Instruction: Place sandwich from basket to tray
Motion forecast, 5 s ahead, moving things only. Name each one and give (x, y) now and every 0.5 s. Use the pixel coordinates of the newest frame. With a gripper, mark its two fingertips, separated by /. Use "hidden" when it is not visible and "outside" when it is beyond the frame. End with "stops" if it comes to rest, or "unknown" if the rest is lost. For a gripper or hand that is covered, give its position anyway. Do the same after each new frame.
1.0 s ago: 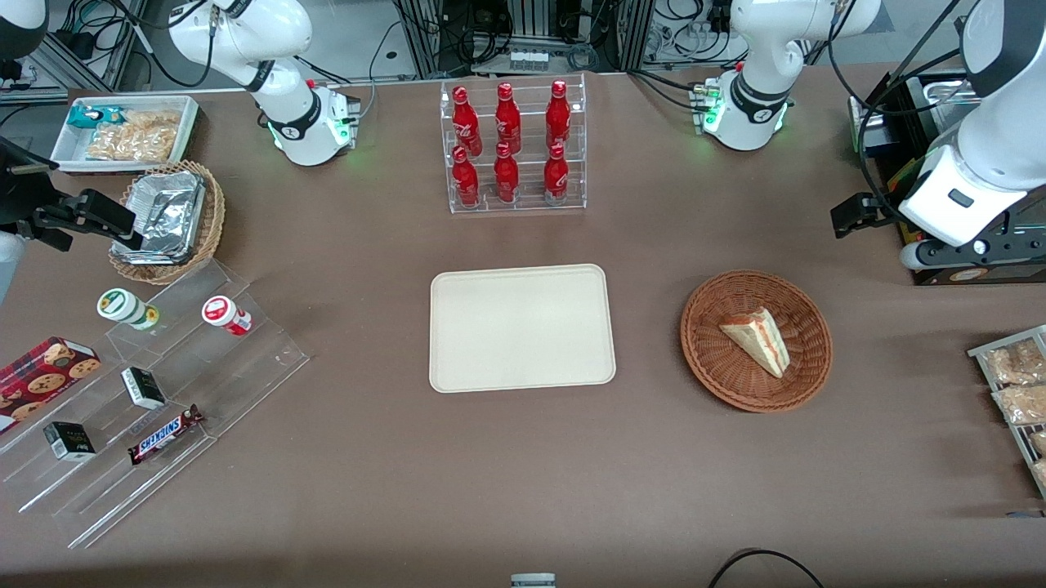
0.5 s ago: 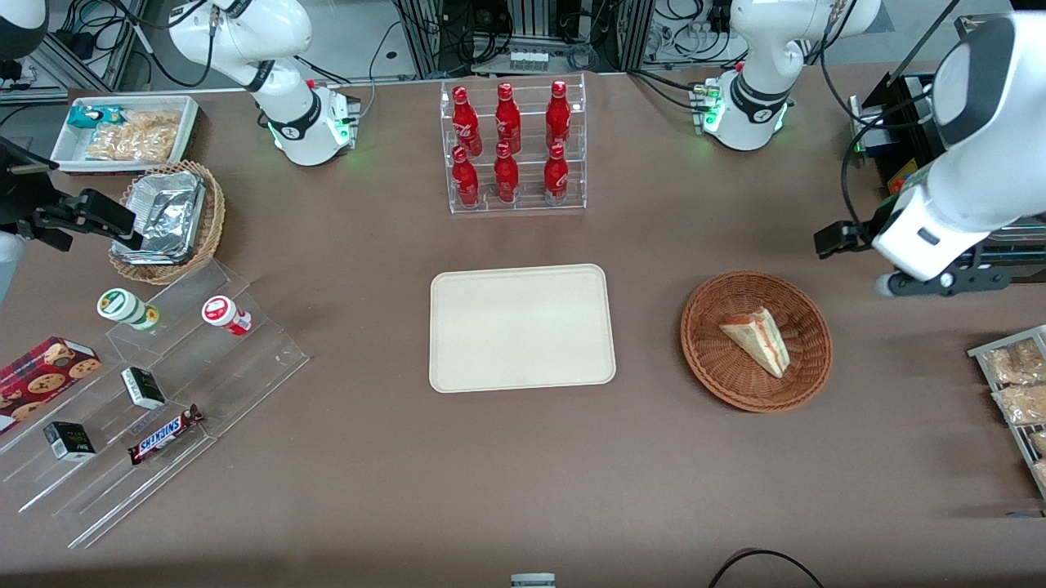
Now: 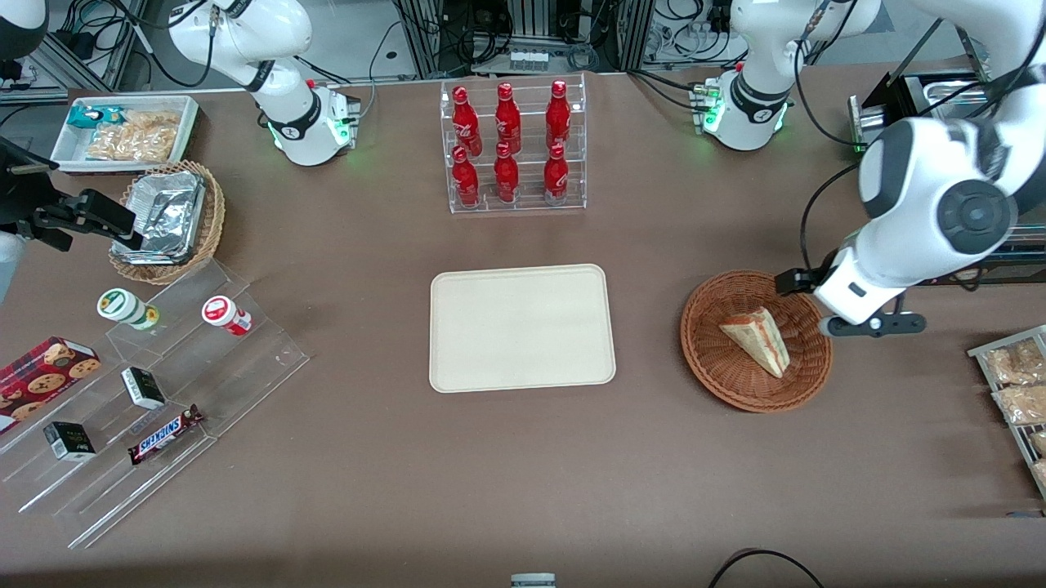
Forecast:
triangular sandwich: (757, 340) (757, 340) (757, 340) (757, 340) (757, 340) (755, 342) (728, 344) (673, 341) (618, 339) (575, 338) (538, 337)
gripper: (784, 291)/(838, 288) (757, 312)/(801, 300) (754, 329)/(785, 300) (747, 338)/(775, 306) (738, 342)/(764, 311) (742, 338)/(754, 325) (749, 326)/(755, 322) (700, 318)/(707, 316) (615, 310)/(622, 309) (565, 313)/(572, 312) (526, 316)/(533, 315)

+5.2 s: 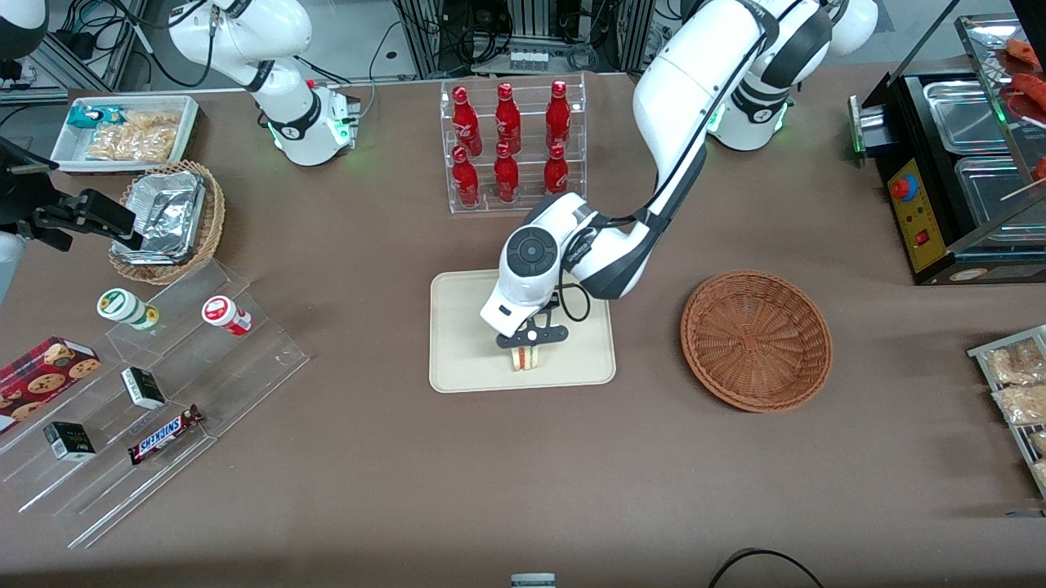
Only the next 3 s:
gripper: (519, 316)/(526, 315) (503, 319)/(532, 314) (497, 307)/(543, 300) (551, 300)/(599, 286) (624, 307)/(675, 293) (705, 285)/(760, 277) (796, 236)/(855, 235)

